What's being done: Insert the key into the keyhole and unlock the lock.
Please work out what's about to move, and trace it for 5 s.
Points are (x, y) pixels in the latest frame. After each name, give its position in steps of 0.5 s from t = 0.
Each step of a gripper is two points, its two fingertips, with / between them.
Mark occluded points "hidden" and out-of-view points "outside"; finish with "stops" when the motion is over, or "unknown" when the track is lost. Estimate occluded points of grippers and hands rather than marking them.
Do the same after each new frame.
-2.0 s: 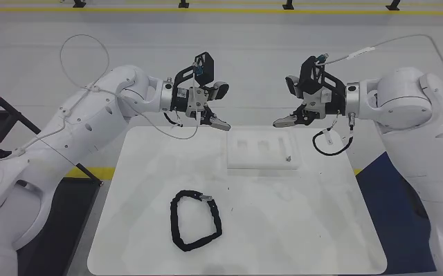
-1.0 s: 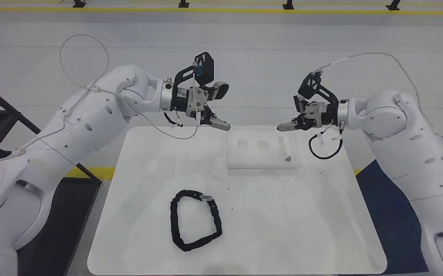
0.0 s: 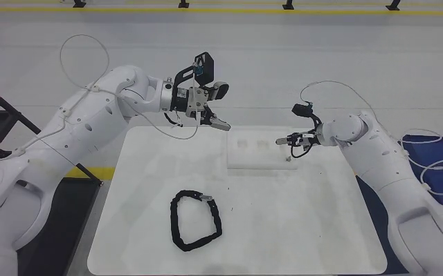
small metal key: (288, 159) (288, 159) (288, 159) (288, 159) (288, 159) (288, 159) (287, 152) (280, 145) (271, 150) (278, 139) (280, 139)
robot's right gripper: (275, 143)/(301, 145) (273, 148)/(300, 151) (271, 154)/(298, 155) (271, 158)/(298, 157) (280, 160)/(292, 161) (284, 162)/(290, 162) (288, 156)/(289, 156) (279, 147)/(280, 147) (272, 151)/(273, 151) (280, 142)/(280, 141) (283, 142)/(283, 142)

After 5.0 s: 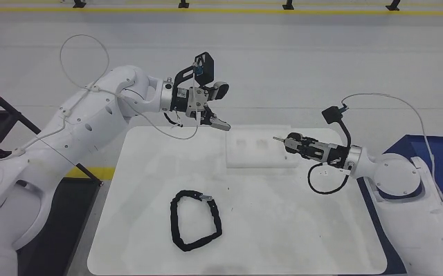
small metal key: (280, 139) (280, 139) (280, 139) (280, 139) (280, 139) (280, 139) (280, 139) (280, 139) (280, 139) (273, 151) (264, 165)
black chain lock: (196, 220) (196, 220) (196, 220) (196, 220) (196, 220) (196, 220) (196, 220) (196, 220) (195, 220) (200, 214) (210, 199)
robot's left gripper: (227, 89)/(229, 130) (215, 113)/(219, 152) (200, 146)/(203, 180) (200, 160)/(201, 193) (201, 159)/(204, 192) (204, 171)/(199, 209) (206, 176)/(198, 213) (209, 181)/(201, 212) (207, 196)/(207, 197) (218, 188)/(218, 189) (224, 177)/(224, 179)
robot's right gripper: (283, 142)/(283, 142) (283, 142)/(283, 142) (283, 142)/(283, 142) (283, 142)/(283, 142) (283, 142)/(283, 142) (283, 142)/(283, 142) (283, 142)/(283, 142) (283, 142)/(283, 142) (283, 142)/(283, 142) (277, 150)/(277, 150) (265, 168)/(265, 168)

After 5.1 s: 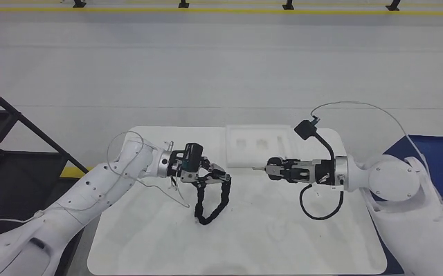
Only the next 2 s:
small metal key: (262, 168) (267, 164) (267, 164) (262, 178) (264, 175)
black chain lock: (213, 196) (228, 177) (226, 181) (234, 190) (238, 180)
robot's left gripper: (226, 176)/(226, 177) (237, 165)/(237, 167) (237, 165)/(237, 167) (246, 172)/(246, 174) (250, 170)/(250, 171)
robot's right gripper: (264, 170)/(264, 170) (269, 165)/(269, 165) (269, 165)/(269, 165) (263, 179)/(264, 179) (264, 176)/(264, 176)

